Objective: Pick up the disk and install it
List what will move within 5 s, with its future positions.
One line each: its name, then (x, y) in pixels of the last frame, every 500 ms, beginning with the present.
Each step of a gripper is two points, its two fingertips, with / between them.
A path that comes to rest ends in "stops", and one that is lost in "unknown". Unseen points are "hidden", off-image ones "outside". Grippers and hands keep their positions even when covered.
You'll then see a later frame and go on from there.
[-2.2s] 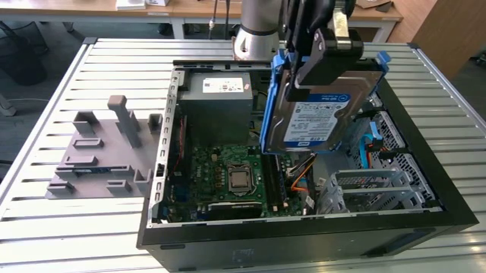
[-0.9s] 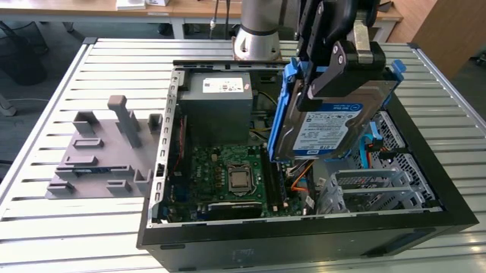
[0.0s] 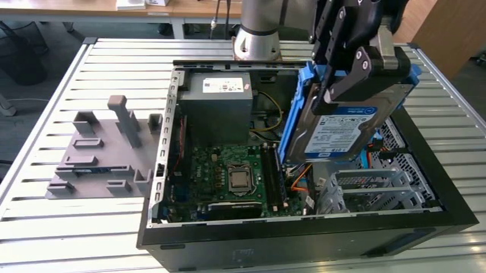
hard disk in blue caddy: (345, 117) (348, 121) (351, 124) (355, 125) (358, 126) (361, 126) (366, 128) (371, 131) (377, 135) (383, 138) (387, 139)
gripper: (314, 92)/(320, 110) (317, 96)/(323, 115) (320, 100)/(327, 119) (330, 101)/(337, 120) (331, 101)/(338, 120) (331, 102)/(338, 121) (336, 104)/(343, 123) (342, 107)/(350, 126) (346, 113)/(353, 132) (353, 115)/(361, 134) (361, 115)/(370, 134)

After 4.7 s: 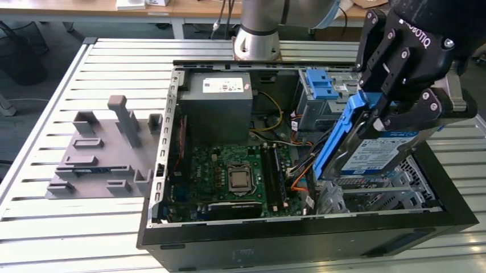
hard disk in blue caddy: (385, 139) (389, 139) (392, 139) (396, 139) (402, 139) (406, 140) (409, 141) (409, 143) (408, 145) (407, 148) (406, 148)
gripper: (357, 115)/(365, 134) (363, 115)/(372, 134) (364, 115)/(373, 134) (369, 116)/(378, 134) (376, 116)/(385, 135) (382, 117)/(391, 135) (385, 118)/(394, 136) (385, 119)/(395, 138) (385, 122)/(394, 140) stops

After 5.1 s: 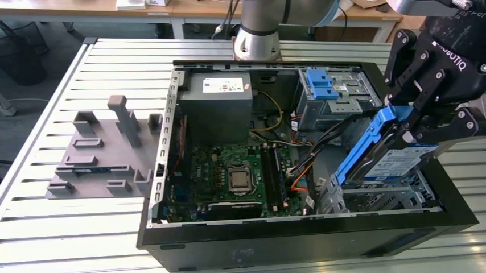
hard disk in blue caddy: (406, 149) (406, 150) (405, 151) (404, 152) (403, 153) (402, 153) (401, 154) (400, 155) (399, 156) stops
gripper: (384, 126)/(393, 144) (384, 126)/(393, 145) (383, 127)/(392, 145) (382, 128)/(392, 146) (382, 129)/(391, 147) (382, 129)/(391, 147) (381, 130)/(390, 148) (380, 131)/(389, 150) stops

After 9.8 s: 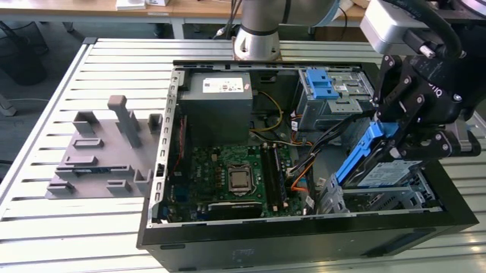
hard disk in blue caddy: (393, 162) (392, 163) (391, 163) (391, 164) (390, 165) (389, 166) (389, 166) (388, 167) (387, 168) stops

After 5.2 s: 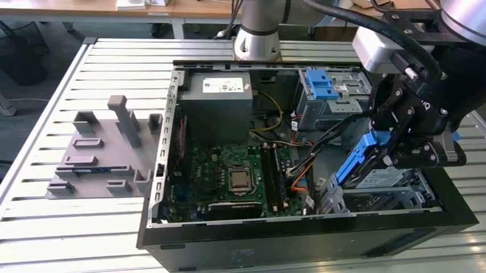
hard disk in blue caddy: (384, 171) (384, 171) (382, 172) (380, 174) (378, 176) (377, 177) (375, 179) (373, 181) (372, 181) stops
gripper: (369, 147)/(377, 164) (369, 147)/(377, 164) (368, 148)/(376, 166) (367, 150)/(374, 167) (365, 152)/(372, 169) (364, 154)/(371, 171) (363, 156)/(370, 173) (362, 157)/(369, 174) (361, 158)/(368, 175) stops

